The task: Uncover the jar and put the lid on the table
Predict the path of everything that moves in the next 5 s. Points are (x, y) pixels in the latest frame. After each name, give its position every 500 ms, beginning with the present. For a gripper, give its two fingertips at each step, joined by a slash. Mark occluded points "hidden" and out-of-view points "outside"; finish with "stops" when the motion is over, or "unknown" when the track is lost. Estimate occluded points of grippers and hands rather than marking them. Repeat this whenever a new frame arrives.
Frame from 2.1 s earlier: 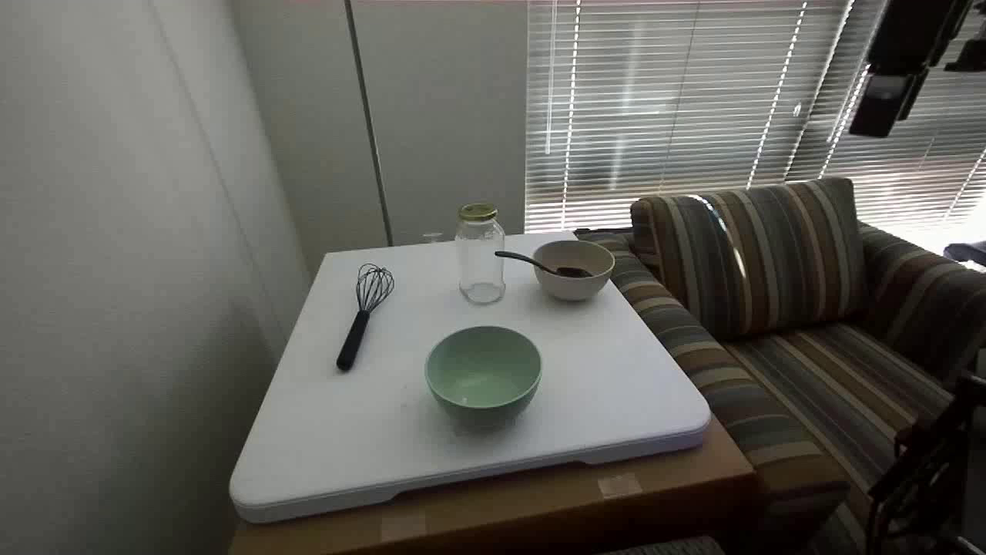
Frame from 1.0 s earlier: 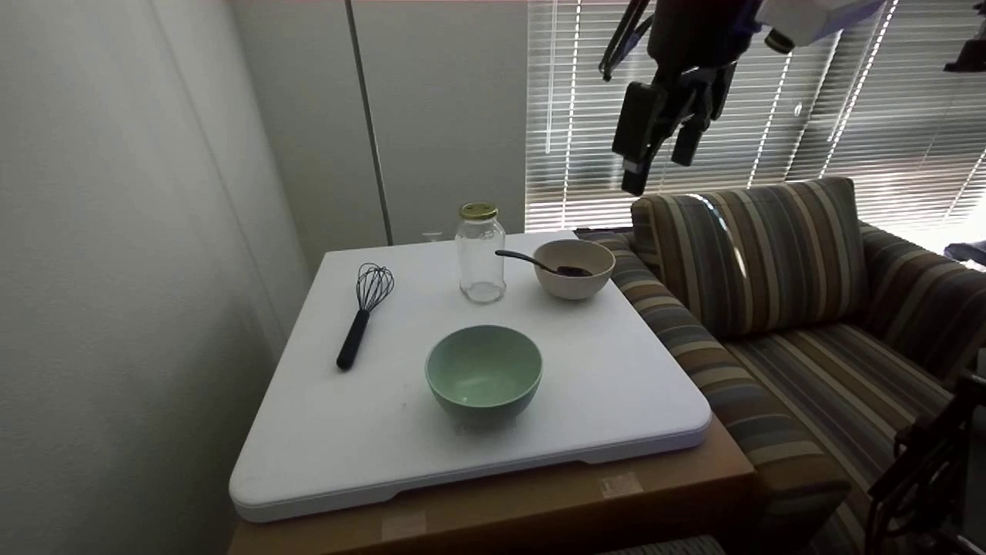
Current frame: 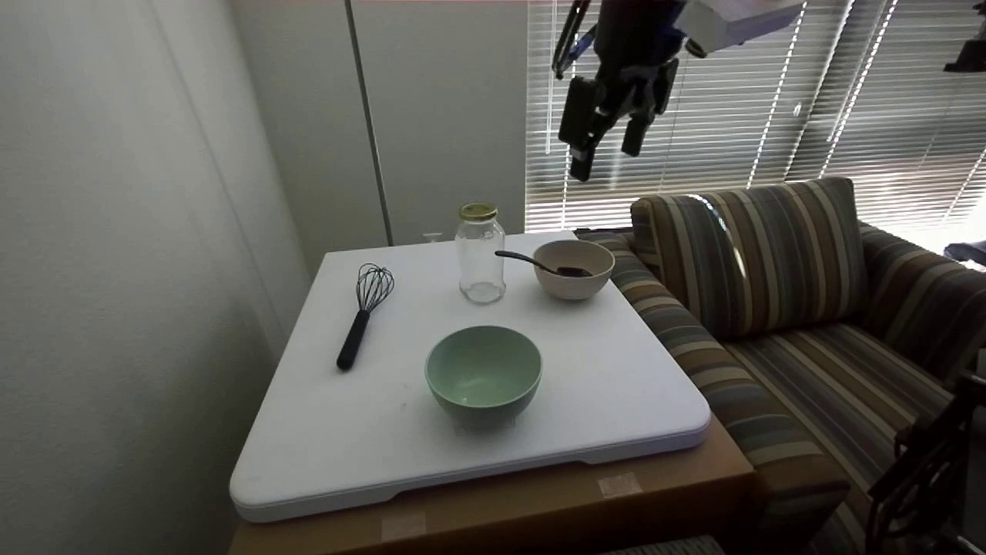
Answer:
gripper: (625, 151)/(581, 174) (534, 139)/(485, 154) (504, 145)/(453, 155) (533, 170)/(488, 184) (525, 180)/(476, 184) (508, 203)/(460, 204) (494, 203)/(446, 203) (507, 203)/(458, 205) (515, 218)/(466, 221) stops

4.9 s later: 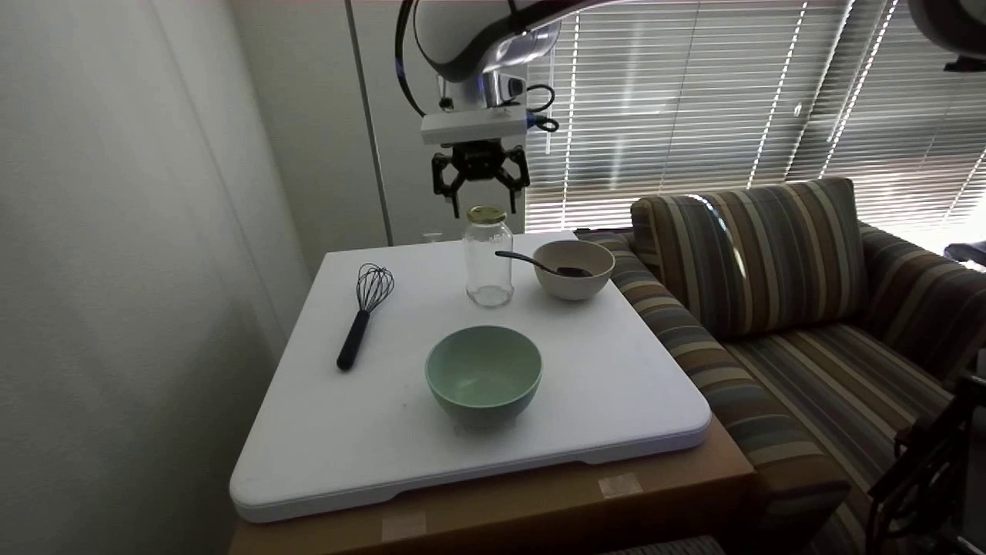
gold jar lid: (487, 216) (488, 216) (488, 216) (487, 211) (481, 189) (484, 174) (486, 160) (508, 191) (535, 236) (551, 265) (564, 287)
gripper: (511, 210)/(460, 215) (516, 212)/(466, 216) (507, 221)/(470, 224) (506, 220)/(469, 223) (500, 191)/(463, 199) (494, 160)/(461, 172) (506, 156)/(473, 169) (515, 181)/(482, 196) (560, 239)/(527, 258) (595, 271)/(561, 293) (573, 294)/(539, 316)

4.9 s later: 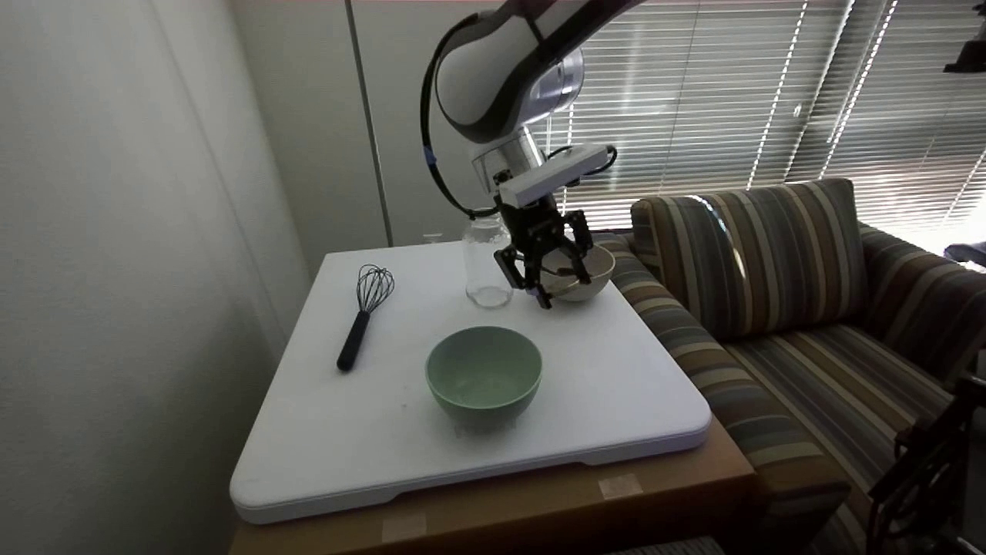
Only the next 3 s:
gold jar lid: (562, 285) (568, 291) (574, 299) (584, 320) (589, 344) (578, 355) (578, 355)
gripper: (583, 281)/(550, 303) (556, 312)/(520, 333) (602, 298)/(563, 315) (631, 326)/(588, 333) (612, 351)/(569, 356) (603, 352)/(553, 357) (593, 328)/(535, 335)

